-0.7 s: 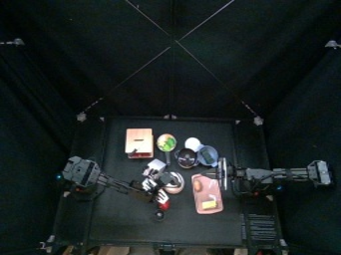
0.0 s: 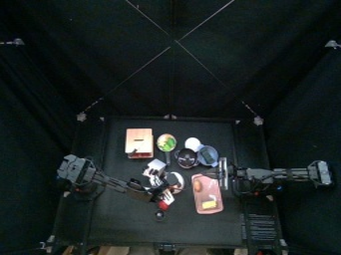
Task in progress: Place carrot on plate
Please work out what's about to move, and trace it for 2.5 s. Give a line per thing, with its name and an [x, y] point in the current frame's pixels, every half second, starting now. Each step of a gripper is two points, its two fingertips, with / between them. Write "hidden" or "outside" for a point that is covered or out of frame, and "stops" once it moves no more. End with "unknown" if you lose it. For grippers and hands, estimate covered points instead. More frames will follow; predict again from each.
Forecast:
orange carrot: [176, 187] hidden [194, 188] [198, 188] [201, 188] [203, 188]
robot's left gripper: [169, 182]/[174, 191] [182, 184]/[187, 194] [192, 184]/[197, 193] [200, 183]/[204, 192] [203, 185]/[207, 195] [205, 184]/[209, 194]
robot's right gripper: [203, 174]/[203, 173] [206, 166]/[206, 166] [211, 155]/[211, 155] stops

